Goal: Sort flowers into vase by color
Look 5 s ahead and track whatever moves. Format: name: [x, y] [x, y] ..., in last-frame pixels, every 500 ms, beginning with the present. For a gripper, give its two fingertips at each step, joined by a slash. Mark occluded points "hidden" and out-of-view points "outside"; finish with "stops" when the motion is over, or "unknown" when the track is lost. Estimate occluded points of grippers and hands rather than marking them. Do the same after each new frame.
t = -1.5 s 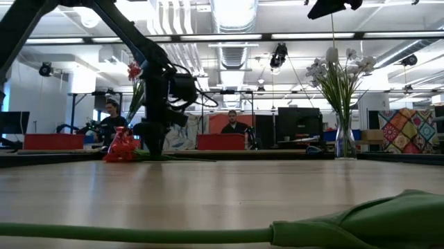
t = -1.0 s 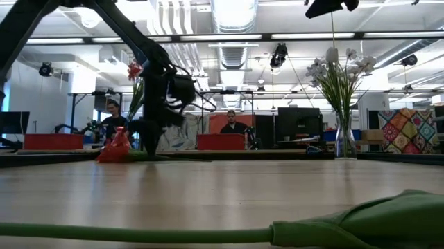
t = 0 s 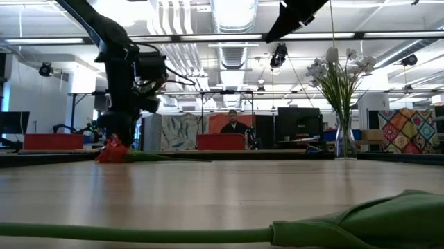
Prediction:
red flower bunch: [136, 154] [139, 141] [142, 128] [146, 116] [145, 117] [144, 117] [144, 116] [142, 95] [142, 100] [144, 96] [147, 86]
robot's left gripper: [131, 143]/[128, 146] [137, 156]/[132, 162] [130, 147]/[130, 147] [148, 111]/[148, 111] [153, 112]/[153, 112] [154, 108]/[154, 108] [156, 106]/[156, 105] [155, 91]/[153, 86] [150, 96]/[150, 95] [154, 94]/[154, 94] [162, 90]/[162, 86]
robot's right gripper: [267, 42]/[268, 42] [265, 45]/[266, 45] [272, 65]/[272, 64] [243, 98]/[243, 91] [207, 100]/[206, 87] [192, 90]/[191, 86] [193, 92]/[193, 92] [191, 87]/[191, 87] [197, 95]/[195, 82] [185, 94]/[184, 82] [186, 93]/[186, 92]

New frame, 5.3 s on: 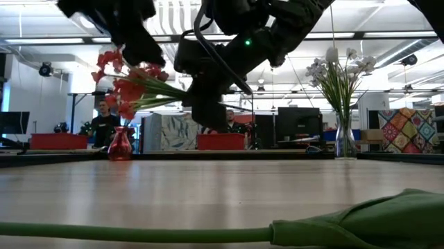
red flower bunch: [149, 86] [151, 81] [157, 65] [166, 36] [168, 20] [154, 28] [139, 33] [128, 24] [127, 25] [126, 27] [125, 29]
robot's left gripper: [163, 64]/[160, 55] [148, 37]/[143, 29] [131, 36]/[124, 30] [114, 26]/[105, 20] [105, 21]/[95, 15] [102, 15]/[93, 10] [113, 41]/[109, 37] [113, 31]/[110, 26] [123, 20]/[119, 15] [132, 16]/[130, 13] [132, 19]/[132, 19]
robot's right gripper: [185, 102]/[186, 101] [178, 103]/[178, 103] [178, 94]/[179, 94] [171, 34]/[171, 34] [156, 11]/[157, 11] [148, 45]/[148, 45] [128, 33]/[128, 33] outside outside outside outside

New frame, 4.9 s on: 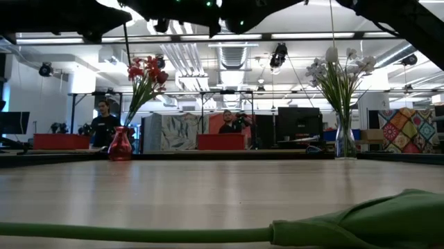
red flower bunch: [126, 29] [121, 30] [117, 32] [113, 33] [125, 59] [130, 69] [129, 68] [128, 75] [126, 82] [125, 85] [125, 86]
mixed red bouquet: [144, 90] [144, 90] [144, 90] [144, 90] [144, 90] [144, 90] [146, 89] [141, 89] [136, 90] stops
robot's left gripper: [132, 18]/[132, 18] [133, 33]/[133, 33] [134, 42]/[134, 42] [126, 65]/[126, 65] [130, 89]/[130, 89] [131, 97]/[131, 97] [128, 94]/[128, 94] [126, 98]/[126, 98] [124, 103]/[127, 104] [122, 105]/[130, 106] [124, 110]/[133, 112]
robot's right gripper: outside [137, 15]/[140, 18] [182, 43]/[182, 43] [211, 52]/[211, 52] stops

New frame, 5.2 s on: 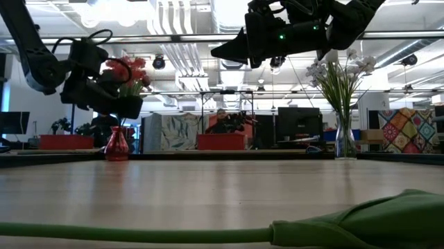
robot's left gripper: [122, 111]/[134, 114] [118, 109]/[130, 113] [118, 107]/[130, 111] [114, 106]/[125, 110] [123, 103]/[132, 104] [128, 108]/[132, 107] [132, 87]/[131, 84] [134, 83]/[133, 82] [137, 90]/[136, 89] [141, 92]/[140, 91] [142, 93]/[141, 92]
robot's right gripper: [213, 52]/[213, 52] [213, 53]/[213, 53] [213, 53]/[213, 53] [213, 56]/[213, 56] [214, 61]/[214, 61] [222, 71]/[222, 71] [270, 110]/[271, 110] [337, 123]/[337, 123] outside outside outside

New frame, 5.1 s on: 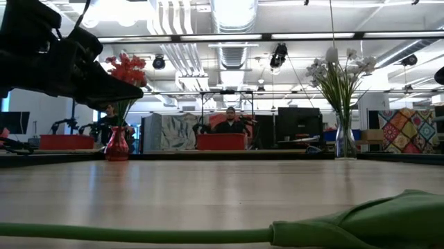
red tulip: hidden hidden hidden [237, 83] [211, 50] [207, 42] [202, 42] [197, 42] [158, 41] [115, 38] [92, 31]
robot's left gripper: [142, 94]/[141, 93] [144, 66]/[143, 64] [158, 58]/[157, 57] [154, 54]/[152, 53] [169, 37]/[165, 30] [195, 30]/[193, 21] [213, 31]/[211, 24] [208, 37]/[208, 37] [168, 45]/[168, 45] [121, 45]/[121, 45] [97, 34]/[97, 34]
robot's right gripper: outside outside [313, 99]/[314, 99] [219, 71]/[219, 71] [208, 19]/[208, 19] [207, 2]/[207, 2] [204, 5]/[204, 5] [205, 12]/[206, 13] [211, 25]/[218, 28] [216, 32]/[216, 32] [215, 34]/[216, 34]

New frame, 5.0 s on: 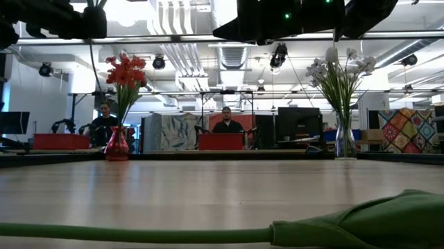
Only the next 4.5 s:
red tulip: [92, 31] [96, 36] [116, 38] [121, 50] [126, 66] [126, 71] [126, 74] [125, 75] [122, 85] [118, 93]
robot's left gripper: [97, 34]/[97, 34] [100, 38]/[100, 38] [119, 36]/[119, 36] [122, 47]/[122, 47] [127, 61]/[127, 61] [125, 70]/[125, 70] [123, 68]/[123, 68] [124, 71]/[124, 71] [122, 75]/[123, 75] [117, 72]/[127, 74]

